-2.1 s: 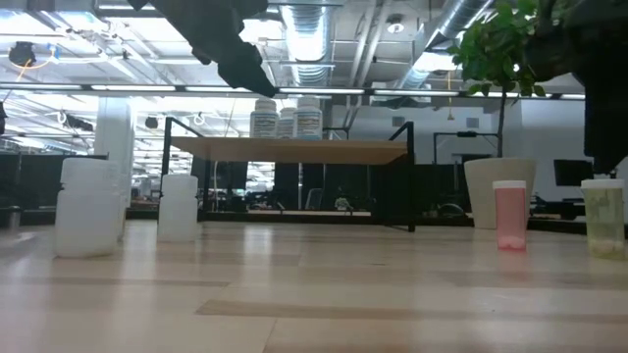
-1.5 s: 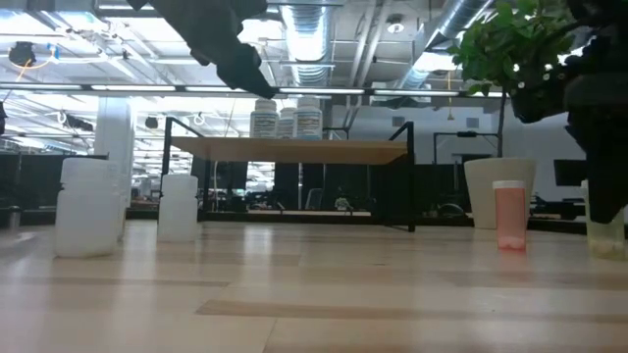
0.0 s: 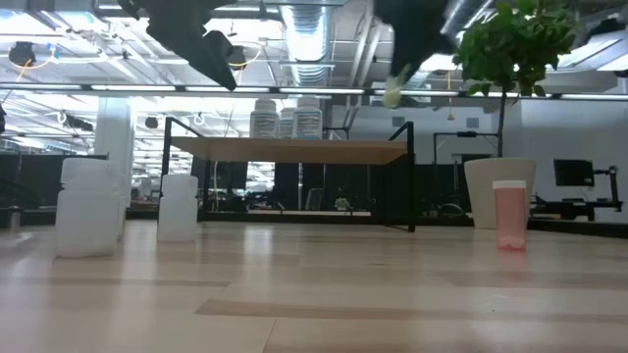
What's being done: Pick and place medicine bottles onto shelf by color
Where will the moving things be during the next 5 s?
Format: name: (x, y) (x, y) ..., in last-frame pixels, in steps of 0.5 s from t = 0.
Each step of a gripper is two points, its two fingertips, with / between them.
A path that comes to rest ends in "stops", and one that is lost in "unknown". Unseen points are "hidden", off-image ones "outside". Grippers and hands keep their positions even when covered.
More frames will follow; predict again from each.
yellow pill bottle: (395, 87) (375, 121) (373, 128) stops
robot's right gripper: (392, 78)/(398, 82) (367, 116)/(372, 118) (369, 123)/(376, 125) (368, 113)/(379, 118) (411, 40)/(419, 51) (513, 24)/(516, 41) (532, 76)/(532, 86) (509, 126)/(509, 134) (517, 152)/(513, 161) (500, 153)/(503, 164) (508, 173)/(513, 182)

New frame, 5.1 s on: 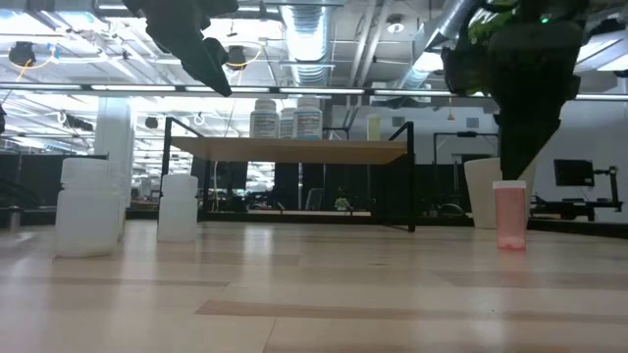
pink pill bottle: (510, 215) (511, 215) (511, 215) (482, 176) (424, 107) (387, 104) (380, 120) (374, 124) stops
robot's right gripper: (506, 170)/(509, 180) (511, 208)/(512, 210) (505, 199)/(506, 202) (503, 198)/(505, 200) (416, 92)/(420, 98) (385, 96)/(391, 99) (377, 113)/(382, 115) (370, 123)/(376, 124) (367, 121)/(378, 123) (379, 61)/(390, 68) outside

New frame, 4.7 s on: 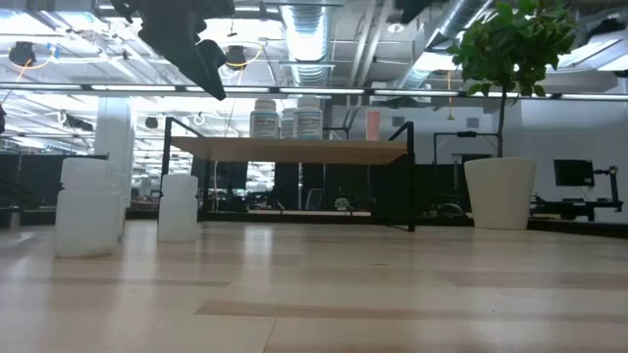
blue pill bottle: hidden hidden hidden hidden hidden hidden hidden hidden hidden (491, 57) (449, 73)
robot's right gripper: (397, 14)/(404, 27) outside outside outside outside outside outside outside outside (570, 54)/(569, 84) (373, 35)/(377, 47)

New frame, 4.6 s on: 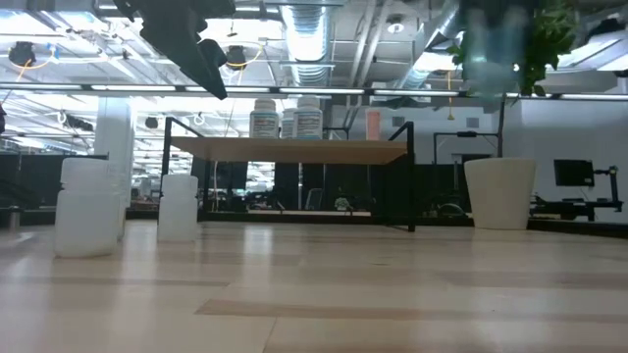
blue pill bottle: (491, 57) (438, 77) (386, 98) (372, 113) (376, 124) (378, 130) stops
robot's left gripper: (223, 98)/(209, 84) (224, 97)/(208, 85) (239, 86)/(225, 74) (238, 88)/(223, 76) (238, 88)/(223, 75) (238, 88)/(223, 75) (238, 88)/(222, 76) (237, 88)/(222, 76) (234, 91)/(218, 79) (234, 91)/(218, 79) (209, 106)/(192, 93)
robot's right gripper: (496, 31)/(497, 57) (361, 38)/(365, 47) (365, 83)/(371, 87) (362, 109)/(367, 113) (375, 116)/(380, 119) (377, 127)/(382, 129) (379, 126)/(385, 128) (376, 129)/(383, 132) (372, 128)/(384, 132) (369, 102)/(381, 108) (386, 16)/(391, 30)

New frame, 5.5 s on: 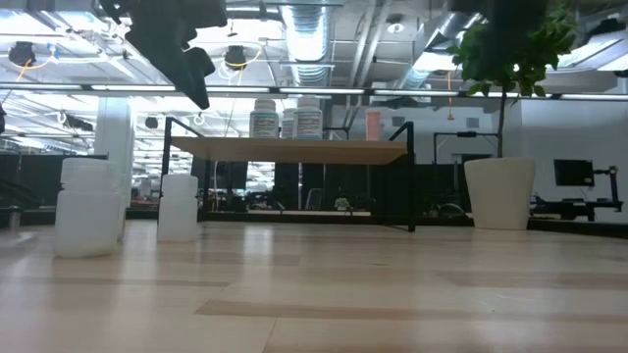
white plastic bottle: (87, 208) (87, 208) (87, 208) (87, 208) (87, 208) (87, 208) (87, 208) (87, 208) (89, 185) (91, 147) (207, 56)
robot's left gripper: (205, 108)/(190, 94) (207, 107)/(192, 93) (209, 106)/(197, 91) (193, 113)/(180, 94) (173, 116)/(143, 96) (125, 110)/(63, 86) (117, 186)/(50, 187) (131, 198)/(70, 202) (125, 197)/(69, 202) (114, 151)/(87, 147) (216, 54)/(207, 51)
robot's right gripper: (479, 66)/(474, 80) (484, 75)/(477, 87) (483, 111)/(481, 118) (484, 122)/(482, 126) stops

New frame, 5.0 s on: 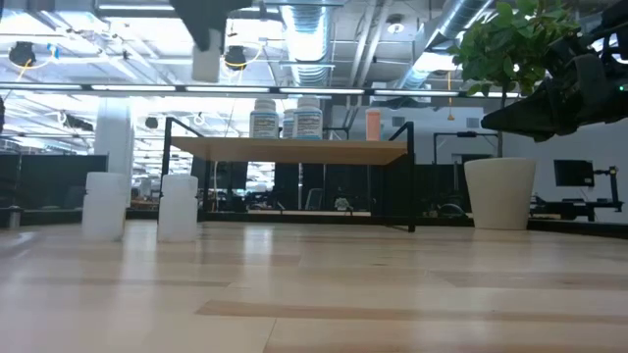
white plastic bottle: (207, 56) (224, 82) (225, 128) stops
robot's left gripper: (216, 54)/(207, 51) (228, 82)/(226, 80) (229, 129)/(229, 127) (232, 133)/(232, 130) (240, 102)/(241, 97) (246, 63)/(246, 46) (228, 55)/(217, 32) (180, 110)/(160, 88) (186, 146)/(169, 137) (192, 162)/(174, 156) (192, 179)/(174, 177)

